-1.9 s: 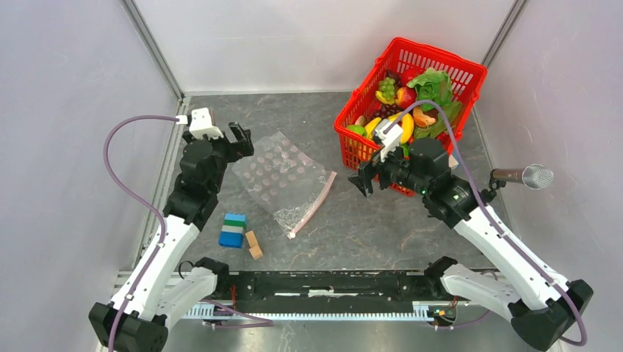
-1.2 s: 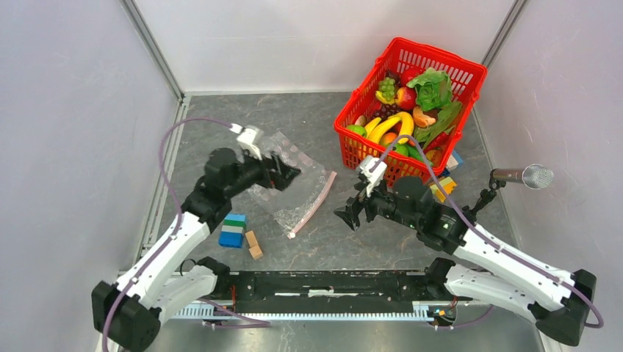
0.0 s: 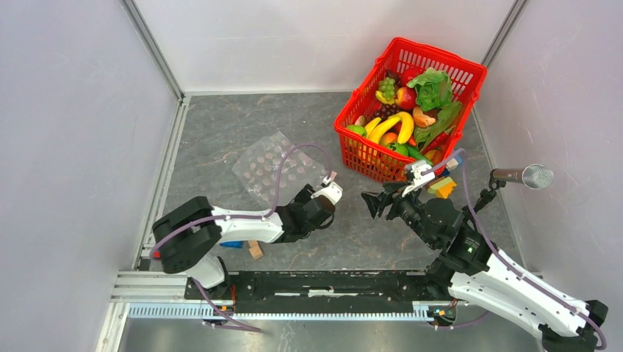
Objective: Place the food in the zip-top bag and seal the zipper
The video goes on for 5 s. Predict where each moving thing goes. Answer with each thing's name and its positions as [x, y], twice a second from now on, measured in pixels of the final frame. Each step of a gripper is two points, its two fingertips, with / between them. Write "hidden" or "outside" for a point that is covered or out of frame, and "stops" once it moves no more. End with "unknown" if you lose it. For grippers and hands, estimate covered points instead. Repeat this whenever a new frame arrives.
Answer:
clear zip-top bag with pink zipper: [285, 182] [291, 177] [295, 175] [296, 179] [296, 182] [298, 182] [300, 178] [302, 174] stops
robot's left gripper: [300, 199]/[314, 210] [306, 198]/[308, 199] [305, 198]/[306, 199] [305, 206]/[307, 207] [304, 208]/[306, 209] [293, 202]/[302, 207] [297, 203]/[314, 213] [290, 194]/[305, 202] [287, 193]/[301, 199] [280, 195]/[297, 201] [285, 204]/[287, 205]
robot's right gripper: [361, 192]/[381, 183] [362, 196]/[378, 189] [332, 203]/[344, 198] [314, 198]/[321, 196] [316, 195]/[320, 194] [318, 200]/[318, 200] [314, 193]/[314, 193] [312, 194]/[312, 194] stops

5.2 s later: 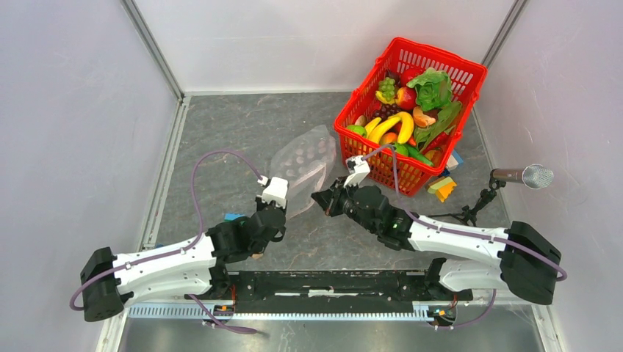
clear zip-top bag with pink zipper: [303, 170] [296, 172] [279, 175] [278, 177] [281, 176] [285, 176] stops
green lettuce head: [431, 88] [431, 88] [431, 88] [431, 88] [431, 88] [431, 88] [431, 89] [430, 91] [428, 92] [419, 93] [396, 108]
robot's right gripper: [313, 194]/[313, 194] [333, 207]/[333, 207] [321, 192]/[321, 192] [313, 186]/[322, 181] [323, 143]/[347, 134] [386, 99]/[408, 100] [407, 95]/[431, 101] [419, 59]/[448, 65] [422, 80]/[442, 84] [433, 66]/[436, 67] [399, 97]/[402, 97]

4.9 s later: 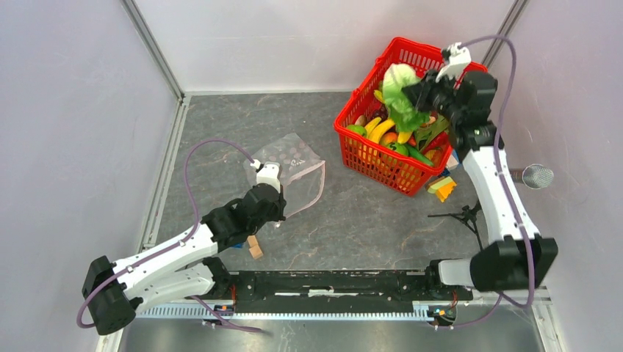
green lettuce head: [404, 97] [358, 159] [327, 208] [325, 207] [323, 207] [322, 210] [321, 213] [321, 211] [322, 208] [313, 218] [309, 228]
robot's left gripper: [284, 201]/[284, 201] [283, 201]/[283, 201] [286, 201]/[286, 201] [291, 204]/[291, 204] [297, 208]/[297, 208] [298, 212]/[298, 212] [298, 209]/[298, 209] [306, 213]/[306, 213] [310, 218]/[310, 218] [303, 208]/[303, 208] [305, 208]/[305, 208]
robot's right gripper: [406, 88]/[408, 87] [361, 152]/[362, 150] [328, 202]/[329, 199] [320, 200]/[322, 198] [317, 199]/[319, 196] [320, 195]/[322, 193] [318, 207]/[319, 204] [315, 203]/[317, 201] [316, 201]/[321, 196] [316, 207]/[333, 188] [330, 222]/[350, 212]

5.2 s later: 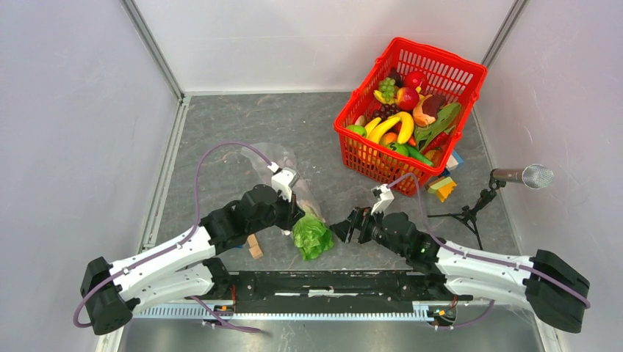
green lettuce head: [311, 229] [306, 231] [303, 232] [299, 232] [297, 232] [299, 231] [304, 220] [308, 207] [310, 209] stops
robot's left gripper: [303, 212]/[303, 212] [299, 220]/[299, 220] [290, 223]/[290, 223] [288, 223]/[288, 223] [287, 224]/[287, 224] [287, 224]/[287, 224] [299, 222]/[299, 222] [302, 218]/[302, 218] [308, 215]/[308, 215] [314, 217]/[314, 217] [318, 221]/[318, 221]
robot's right gripper: [330, 226]/[348, 221] [320, 230]/[336, 227] [307, 235]/[321, 233] [300, 234]/[317, 234] [293, 241]/[310, 240] [301, 237]/[304, 236] [318, 219]/[320, 218] [314, 219]/[316, 217] [318, 218]/[320, 215] [322, 214]/[324, 211] [318, 222]/[320, 219]

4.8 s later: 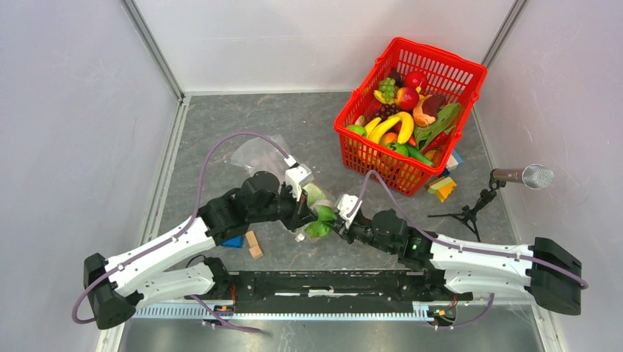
clear zip-top bag with pink zipper: [282, 185] [278, 188] [276, 198] [283, 187] [276, 199] [275, 205] stops
green lettuce head: [315, 209] [310, 209] [310, 218] [315, 205] [305, 212] stops
robot's left gripper: [317, 217]/[317, 217] [322, 225]/[322, 225] [313, 219]/[313, 219] [324, 223]/[324, 223] [300, 203]/[300, 203] stops
robot's right gripper: [323, 220]/[324, 217] [321, 217]/[322, 214] [318, 228]/[319, 226] [326, 212]/[329, 209] [323, 221]/[338, 204] [341, 222]/[348, 219] [328, 225]/[332, 224] [326, 229]/[329, 228] stops

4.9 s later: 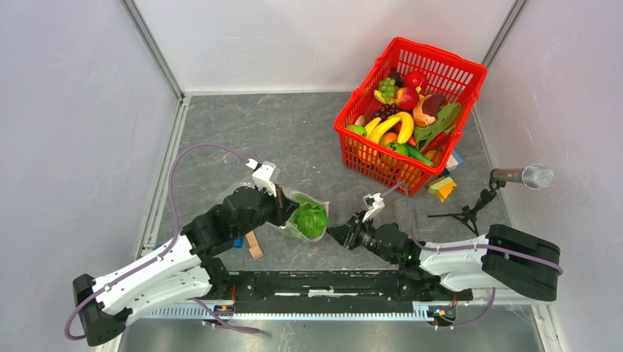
clear zip-top bag with pink zipper: [275, 206] [274, 206] [273, 205] [271, 205] [268, 203] [264, 201] [262, 198] [261, 193] [271, 197] [280, 198] [283, 189]
green lettuce head: [305, 216] [304, 216] [303, 217] [303, 217] [301, 216] [298, 214] [296, 212] [294, 208] [298, 207] [296, 201] [288, 189]
robot's left gripper: [298, 203]/[298, 203] [298, 203]/[298, 203] [298, 204]/[298, 204] [299, 204]/[299, 204] [298, 203]/[298, 203] [300, 203]/[300, 203] [299, 202]/[299, 202] [303, 201]/[303, 201] [302, 200]/[302, 200] [287, 187]/[287, 187] [269, 187]/[269, 187]
robot's right gripper: [326, 229]/[329, 228] [325, 227]/[328, 226] [323, 229]/[326, 228] [322, 229]/[324, 228] [322, 227]/[324, 227] [316, 225]/[318, 225] [314, 226]/[317, 225] [311, 223]/[312, 223] [316, 218]/[316, 218] [323, 197]/[323, 197] [310, 181]/[310, 181]

